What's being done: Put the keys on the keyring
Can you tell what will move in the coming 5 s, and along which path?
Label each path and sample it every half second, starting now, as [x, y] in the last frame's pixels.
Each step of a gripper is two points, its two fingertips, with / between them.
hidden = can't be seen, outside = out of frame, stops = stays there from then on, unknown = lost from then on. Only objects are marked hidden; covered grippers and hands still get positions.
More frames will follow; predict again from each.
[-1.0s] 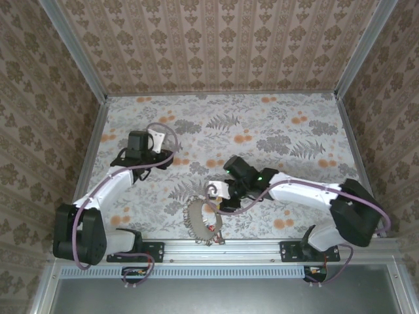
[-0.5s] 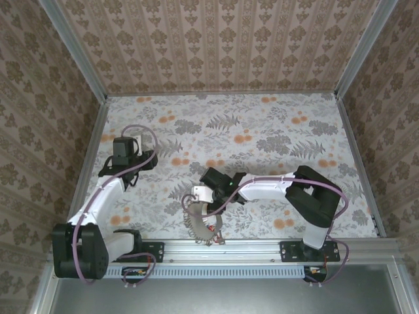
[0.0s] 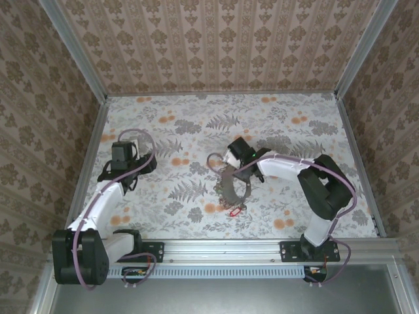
metal keyring plate with tagged keys: [233, 188] [237, 183] [237, 183] [238, 181] [242, 174] [243, 172] [243, 171] [244, 171] [245, 168] [247, 156] [233, 157]
robot's left gripper: [139, 162]/[151, 159] [132, 168]/[153, 160] [135, 171]/[156, 162] [136, 172]/[156, 164] [137, 172]/[157, 164] [139, 172]/[159, 163] [141, 172]/[160, 163] [141, 172]/[160, 163] [142, 173]/[160, 164] [140, 169]/[159, 160] [125, 167]/[144, 155]
robot's right gripper: [240, 173]/[246, 162] [244, 173]/[256, 173] [246, 190]/[254, 200] [247, 194]/[251, 199] [252, 181]/[254, 183] [257, 168]/[261, 170] [251, 166]/[262, 166] [254, 171]/[261, 171] [256, 170]/[261, 170] [262, 149]/[266, 148] [234, 138]/[236, 136]

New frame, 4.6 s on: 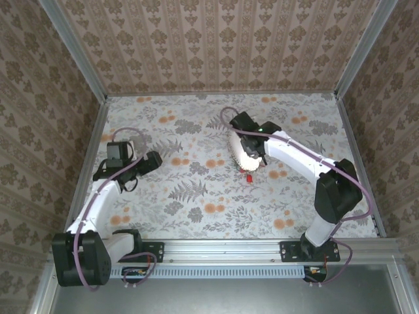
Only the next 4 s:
metal keyring plate with tagged keys: [247, 153] [230, 158] [213, 163] [203, 165] [222, 156] [235, 149] stops
robot's left gripper: [138, 168]/[157, 159] [123, 167]/[142, 155] [120, 169]/[137, 153] [122, 169]/[138, 153] [124, 168]/[140, 153] [118, 163]/[137, 150] [130, 143]/[154, 143] [133, 149]/[156, 150] [131, 150]/[153, 152]
robot's right gripper: [258, 145]/[261, 144] [227, 137]/[229, 135] [204, 149]/[205, 147] [218, 153]/[220, 151] [242, 147]/[243, 146] [254, 135]/[265, 135] [280, 129]/[307, 130] [283, 156]/[308, 156] [287, 145]/[310, 148]

